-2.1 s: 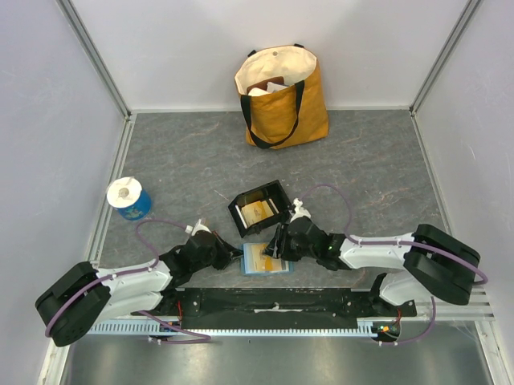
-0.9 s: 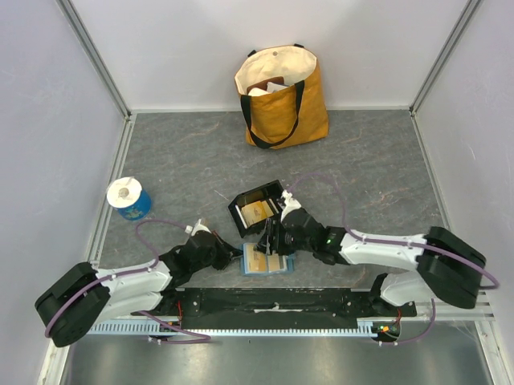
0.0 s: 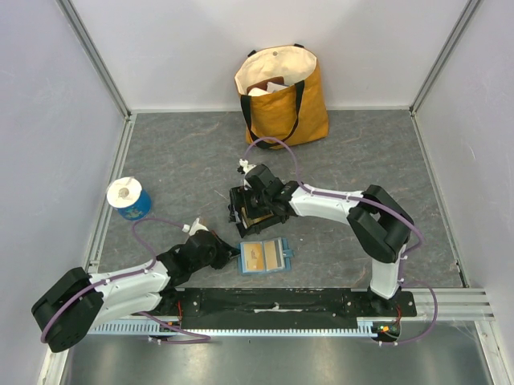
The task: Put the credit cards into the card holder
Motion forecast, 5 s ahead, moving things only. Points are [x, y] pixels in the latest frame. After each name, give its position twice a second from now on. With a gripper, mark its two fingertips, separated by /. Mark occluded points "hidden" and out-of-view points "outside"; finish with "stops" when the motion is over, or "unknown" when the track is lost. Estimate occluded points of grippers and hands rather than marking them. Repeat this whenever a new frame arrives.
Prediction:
black plastic tray: [259, 209] [259, 209] [259, 209] [258, 210] [256, 211] [254, 212] [252, 213] stops
gold credit card: [258, 213] [258, 213] [258, 213] [256, 214] [254, 215] [252, 214] [250, 215] [248, 215] [246, 214] [254, 211] [272, 239]
robot's left gripper: [241, 252]/[241, 252] [241, 251]/[241, 251] [242, 250]/[242, 250] [242, 250]/[242, 250] [242, 250]/[242, 250] [243, 250]/[243, 250] [243, 249]/[243, 249] [242, 250]/[242, 250] [241, 250]/[241, 250] [242, 252]/[242, 252] [254, 246]/[254, 246]
robot's right gripper: [231, 220]/[249, 215] [230, 222]/[244, 218] [232, 220]/[243, 217] [234, 217]/[241, 215] [239, 216]/[240, 216] [242, 215]/[242, 215] [240, 218]/[240, 218] [243, 209]/[243, 209] [236, 215]/[236, 215] [261, 208]/[261, 208] [275, 233]/[275, 233]

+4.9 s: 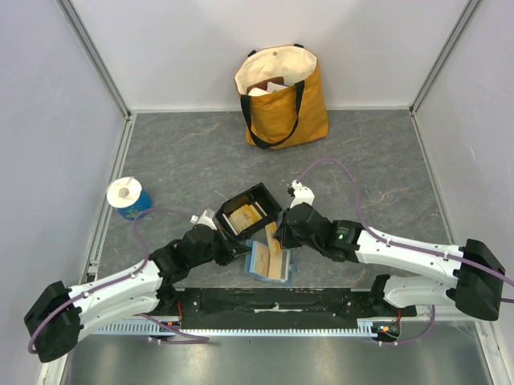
gold credit card: [273, 239] [268, 239] [267, 241] [267, 244] [266, 246] [269, 252] [271, 257] [271, 259] [269, 260] [267, 260] [264, 262]
robot's left gripper: [250, 249]/[250, 249] [257, 250]/[257, 250] [256, 249]/[256, 249] [257, 250]/[257, 250] [256, 250]/[256, 250] [244, 260]/[244, 260] stops
robot's right gripper: [275, 234]/[275, 234] [271, 235]/[271, 235] [272, 238]/[272, 238] [268, 239]/[268, 239] [268, 245]/[268, 245] [278, 249]/[278, 249] [276, 252]/[276, 252] [272, 256]/[272, 256] [272, 258]/[272, 258] [268, 258]/[268, 258] [265, 260]/[265, 260]

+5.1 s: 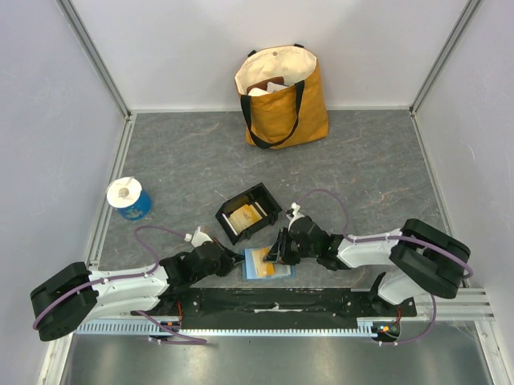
blue card holder: [268, 263] [268, 263] [268, 263] [267, 261] [265, 258] [263, 253] [263, 250] stops
gold credit card: [263, 262] [259, 263] [256, 263] [255, 261] [253, 259] [251, 254] [251, 251] stops
robot's left gripper: [245, 258]/[245, 258] [245, 258]/[245, 258] [245, 258]/[245, 258] [244, 258]/[244, 258] [240, 256]/[240, 256] [237, 250]/[237, 250] [238, 248]/[238, 248] stops
robot's right gripper: [265, 260]/[268, 260] [264, 258]/[273, 259] [257, 262]/[263, 262] [253, 243]/[267, 240] [227, 220]/[242, 215] [222, 229]/[237, 224] [221, 228]/[234, 224] [223, 225]/[232, 222] [225, 224]/[230, 222] [227, 221]/[227, 221] [222, 221]/[233, 217]

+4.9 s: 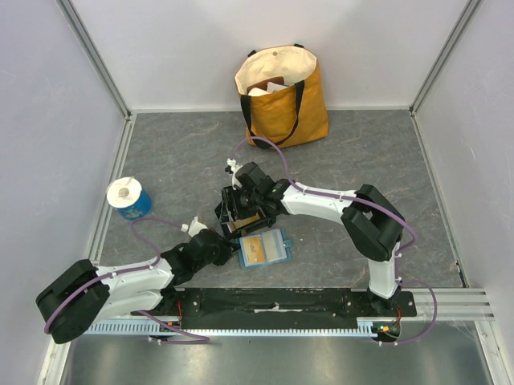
black plastic tray: [246, 213] [246, 213] [244, 213] [239, 213] [233, 213] [228, 214] [227, 213] stops
gold credit card: [245, 217] [245, 217] [243, 217] [236, 218] [227, 218] [226, 214] [220, 217] [216, 220] [215, 224] [214, 225] hidden
robot's right gripper: [222, 221]/[233, 217] [221, 226]/[233, 223] [222, 225]/[228, 223] [224, 223]/[225, 223] [225, 222]/[225, 222] [230, 212]/[230, 212] [223, 220]/[223, 220] [223, 220]/[223, 220] stops

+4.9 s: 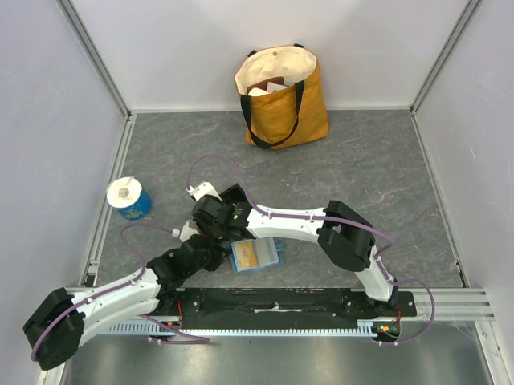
black plastic tray: [223, 213] [224, 213] [224, 213] [225, 215] [232, 213] [249, 204] [263, 197] [268, 194] stops
gold credit card: hidden hidden hidden [222, 221] [229, 217] [247, 206] [261, 200] [261, 215] [251, 230] [249, 235] [253, 244]
robot's right gripper: [221, 223]/[221, 223] [216, 225]/[216, 225] [215, 228]/[215, 228] [225, 220]/[225, 220] [247, 203]/[247, 203] [274, 192]/[274, 192] [290, 181]/[290, 181] [270, 210]/[270, 210] [252, 233]/[252, 233] [257, 232]/[257, 232] [265, 251]/[265, 251]

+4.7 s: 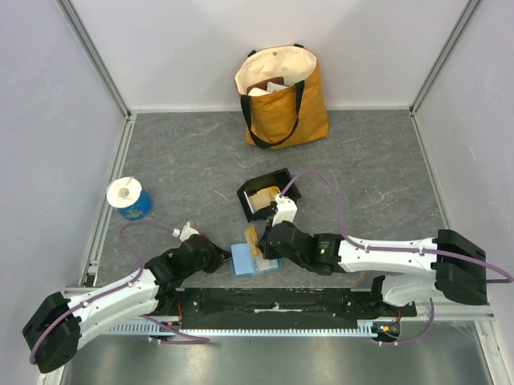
gold credit card: [251, 241] [255, 247] [258, 253] [255, 255] [248, 256] stops
robot's right gripper: [258, 242]/[258, 242] [266, 249]/[266, 249] [265, 257]/[265, 257] [262, 258]/[262, 258] [255, 260]/[255, 260] [255, 258]/[263, 257] [244, 258]/[249, 257] [247, 249]/[255, 247] [248, 256]/[257, 254] [244, 258]/[252, 256] [246, 236]/[261, 231]

